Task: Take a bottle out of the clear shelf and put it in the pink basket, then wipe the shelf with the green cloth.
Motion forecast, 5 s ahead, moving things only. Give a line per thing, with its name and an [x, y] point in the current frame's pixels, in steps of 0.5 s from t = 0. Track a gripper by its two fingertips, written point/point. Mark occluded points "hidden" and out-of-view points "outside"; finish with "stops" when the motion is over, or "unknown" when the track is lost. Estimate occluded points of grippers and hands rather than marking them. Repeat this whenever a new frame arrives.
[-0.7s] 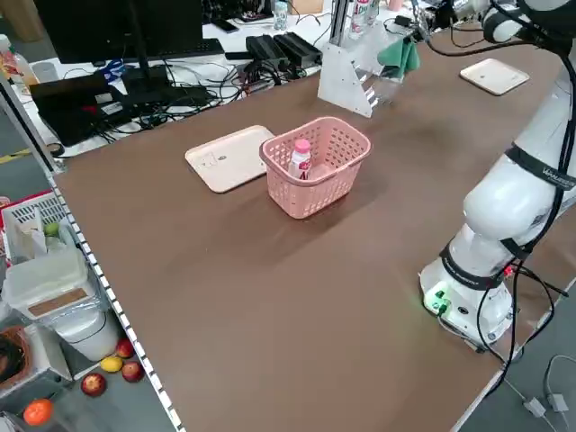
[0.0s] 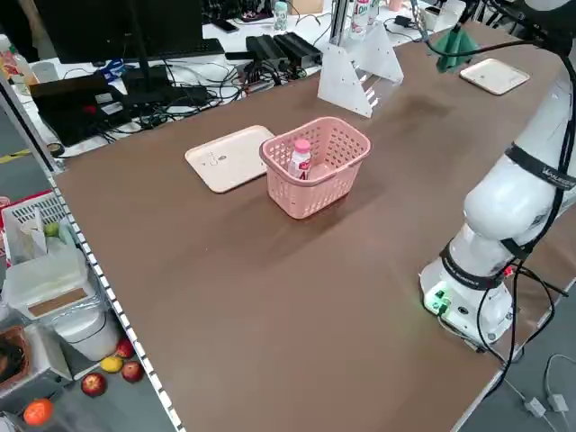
green cloth: [455, 49] [479, 44] [500, 44] [508, 58] [506, 63] stops
robot's right gripper: [453, 32]/[453, 32] [486, 17]/[486, 17] [503, 32]/[503, 32] [511, 46]/[512, 46] [511, 49]/[512, 49] [510, 56]/[510, 57] [512, 58]/[512, 58] [512, 57]/[513, 57] [510, 55]/[515, 58] [511, 50]/[515, 54] [498, 39]/[498, 40]

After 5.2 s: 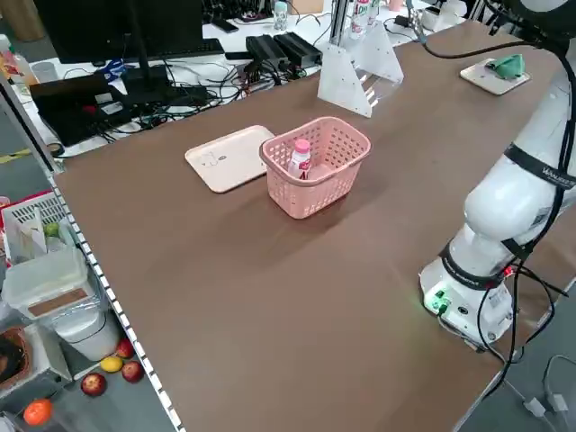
robot's right gripper: [493, 35]/[491, 36] [503, 1]/[497, 1] outside outside outside stops

